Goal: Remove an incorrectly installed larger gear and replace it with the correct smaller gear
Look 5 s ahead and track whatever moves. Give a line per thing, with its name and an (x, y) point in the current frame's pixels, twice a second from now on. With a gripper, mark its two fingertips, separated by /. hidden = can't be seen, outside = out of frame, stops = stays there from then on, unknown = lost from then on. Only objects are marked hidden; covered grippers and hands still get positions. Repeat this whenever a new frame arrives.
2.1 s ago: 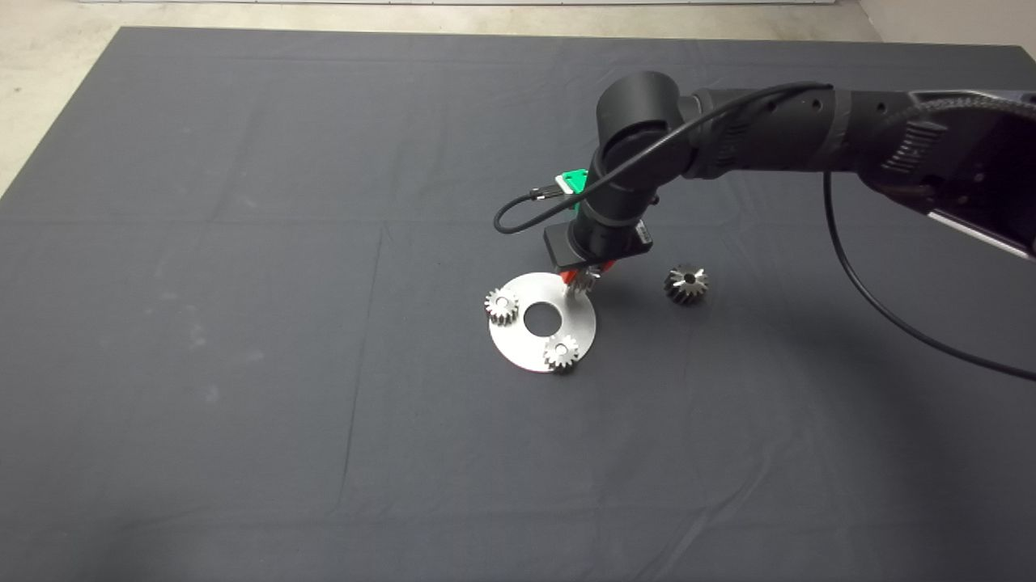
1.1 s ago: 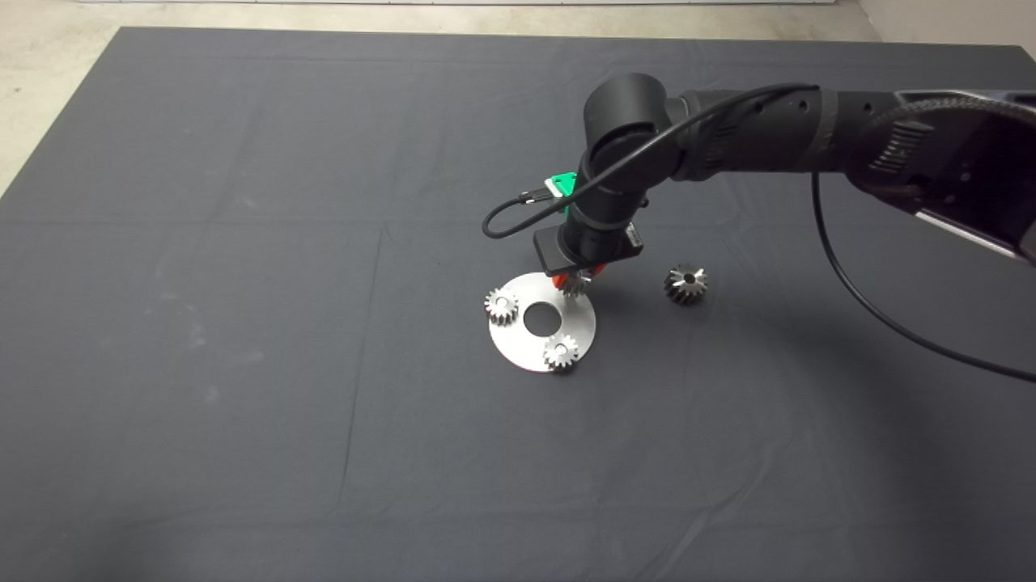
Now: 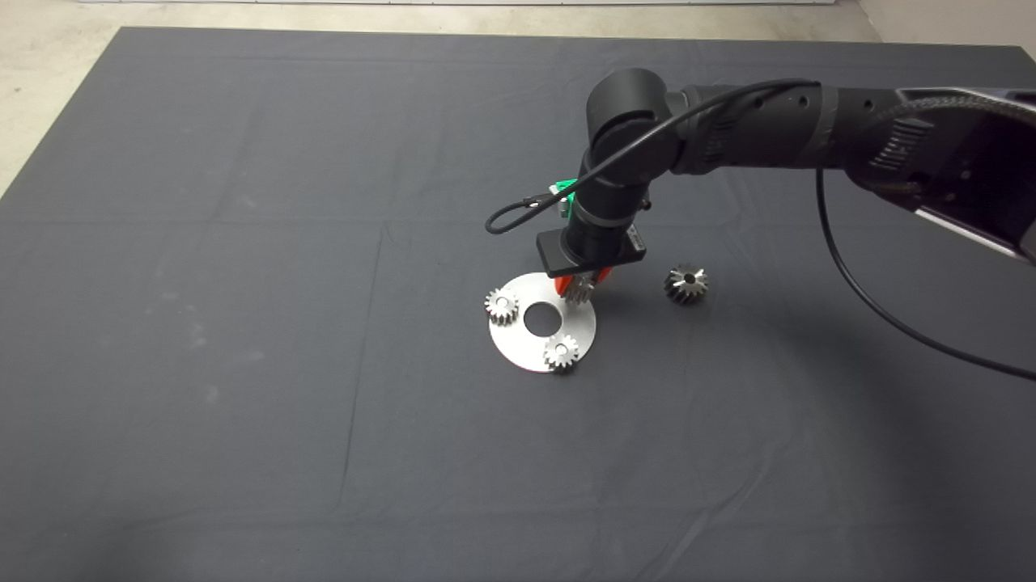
large silver gear: (578, 288) (576, 282) (573, 268) (572, 271) (570, 269) (565, 265) (566, 281) (571, 312) (577, 304) (568, 290) (560, 281)
right gripper: (562, 296)/(596, 286) (560, 288)/(594, 279) (557, 276)/(591, 267) (555, 281)/(589, 270) (553, 277)/(586, 266) (550, 273)/(582, 260) (551, 288)/(582, 275) (557, 315)/(586, 302) (562, 309)/(592, 296) (555, 299)/(584, 284) (547, 289)/(576, 274)
left gripper: outside outside outside outside (42, 576)/(23, 568) (46, 573)/(23, 563) (45, 572)/(23, 563) (45, 572)/(23, 563) (46, 571)/(23, 563) (50, 569)/(25, 561) (62, 561)/(38, 551)

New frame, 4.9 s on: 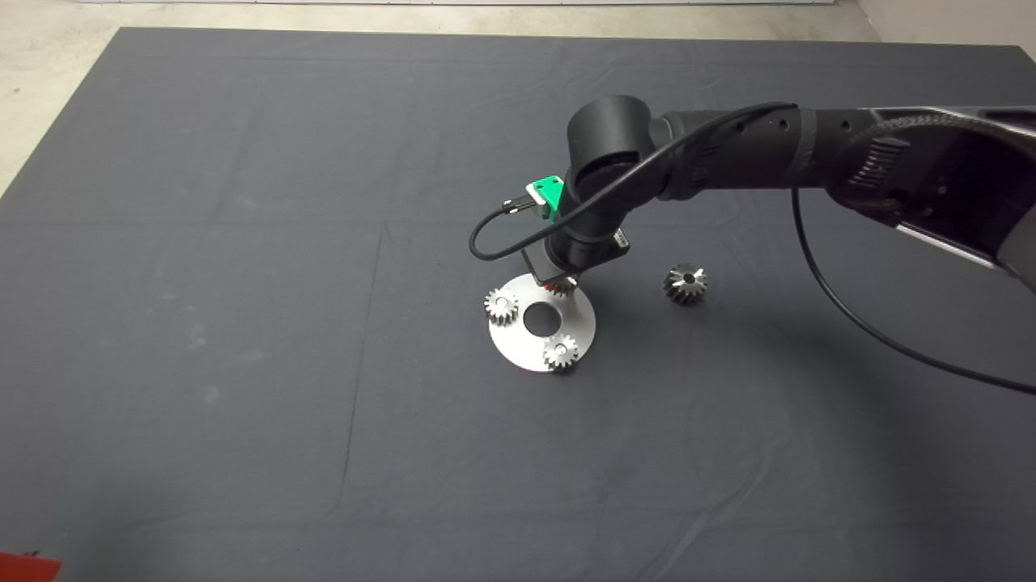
large silver gear: (560, 281) (560, 277) (560, 279) (560, 282) (570, 281) (579, 280) (581, 281) (577, 283) (570, 285) stops

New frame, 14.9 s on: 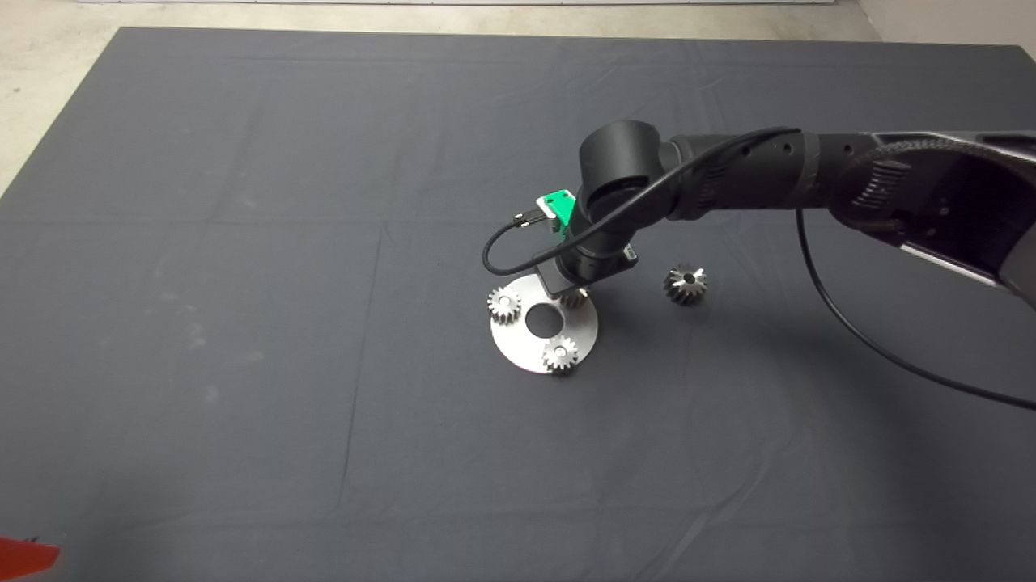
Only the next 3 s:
right gripper: (554, 299)/(588, 285) (545, 295)/(597, 274) (536, 259)/(610, 231) (554, 289)/(639, 254) (584, 317)/(677, 277) (630, 352)/(728, 309) (656, 380)/(756, 335)
left gripper: (60, 548)/(37, 537) (59, 550)/(37, 539) (52, 555)/(28, 543) (45, 560)/(21, 550) (47, 563)/(24, 554) (64, 564)/(41, 553) (74, 566)/(52, 553)

